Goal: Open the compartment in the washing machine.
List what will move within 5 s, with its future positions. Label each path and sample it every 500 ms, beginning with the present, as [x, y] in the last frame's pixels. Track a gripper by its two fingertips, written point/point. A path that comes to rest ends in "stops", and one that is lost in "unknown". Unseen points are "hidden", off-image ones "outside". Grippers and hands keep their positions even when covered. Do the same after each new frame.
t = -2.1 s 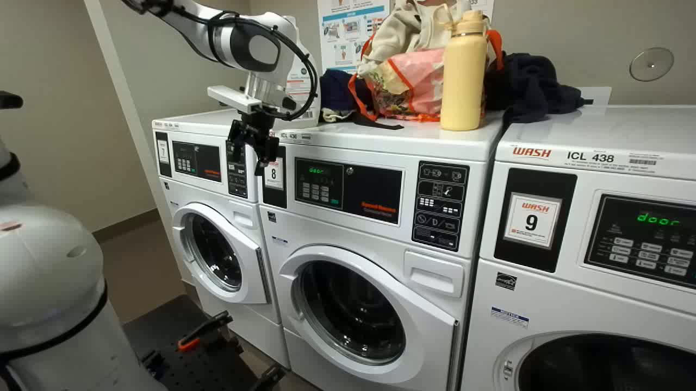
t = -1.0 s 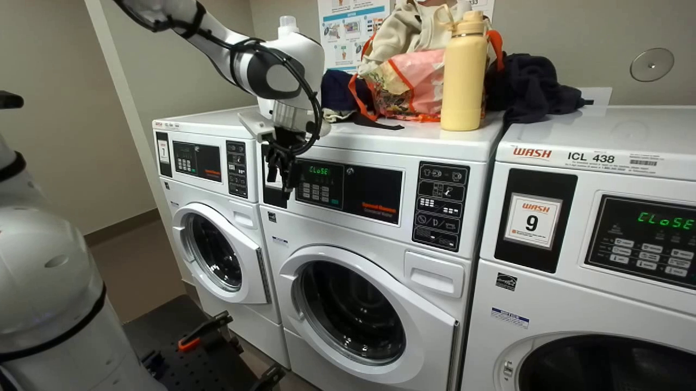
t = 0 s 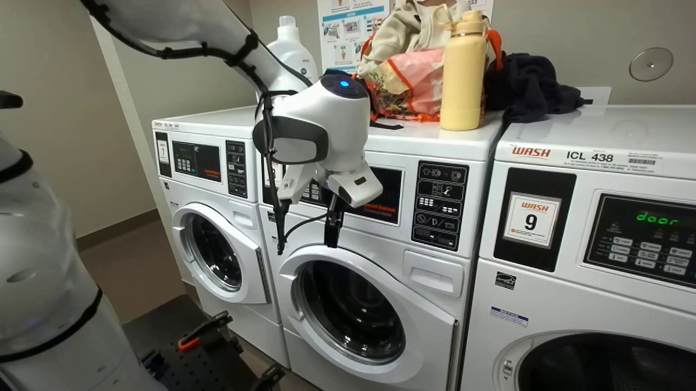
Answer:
gripper: [333, 245]/[338, 216] [361, 261]/[370, 227] [381, 263]/[390, 227] [383, 264]/[392, 228] [388, 274]/[399, 239] [398, 285]/[411, 250] [406, 294]/[419, 260] [410, 295]/[423, 260] [414, 299]/[426, 264] [416, 296]/[427, 261] [419, 292]/[429, 257]

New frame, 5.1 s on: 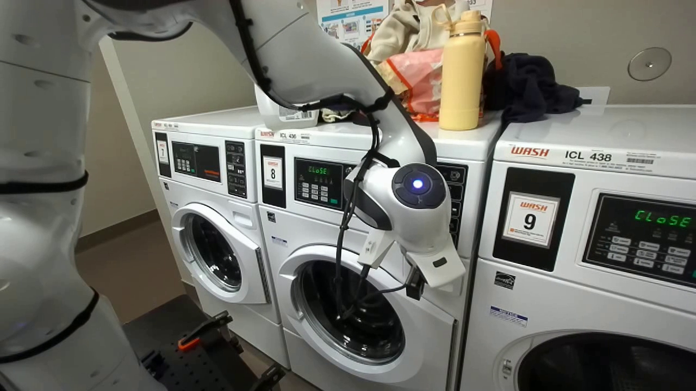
gripper: [419, 291]/[429, 257] [420, 293]/[429, 259] [420, 293]/[429, 258] [420, 293]/[429, 259] [420, 293]/[429, 259] [419, 292]/[429, 259] [419, 291]/[429, 259] [411, 296]/[420, 265] [395, 306]/[409, 276] [401, 301]/[416, 269] [395, 287]/[408, 255]

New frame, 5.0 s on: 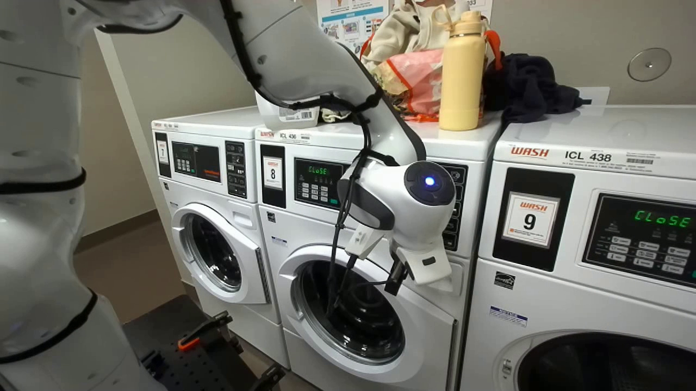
white detergent drawer: [434, 274] [434, 274] [434, 274] [434, 274] [434, 274] [432, 277] [428, 283] [426, 286] [424, 289] stops
gripper: [395, 287]/[408, 255] [393, 282]/[405, 249] [396, 282]/[408, 250] [397, 284]/[409, 252] [398, 285]/[409, 253] [398, 286]/[409, 254] [391, 300]/[402, 270] [389, 302]/[401, 273] [380, 312]/[396, 282] stops

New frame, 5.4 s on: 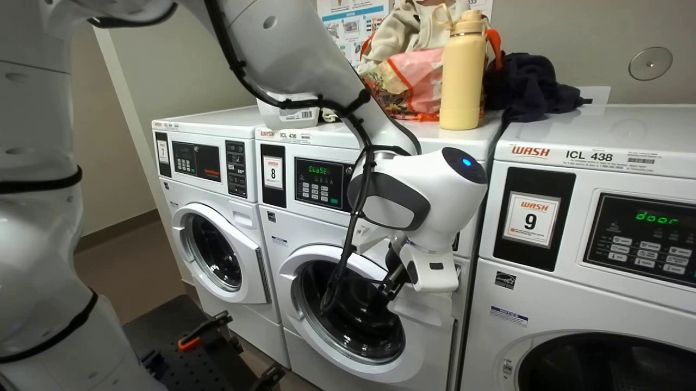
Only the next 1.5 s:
gripper: [376, 314]/[395, 285] [368, 328]/[388, 297] [383, 324]/[404, 291] [414, 279]/[431, 241]

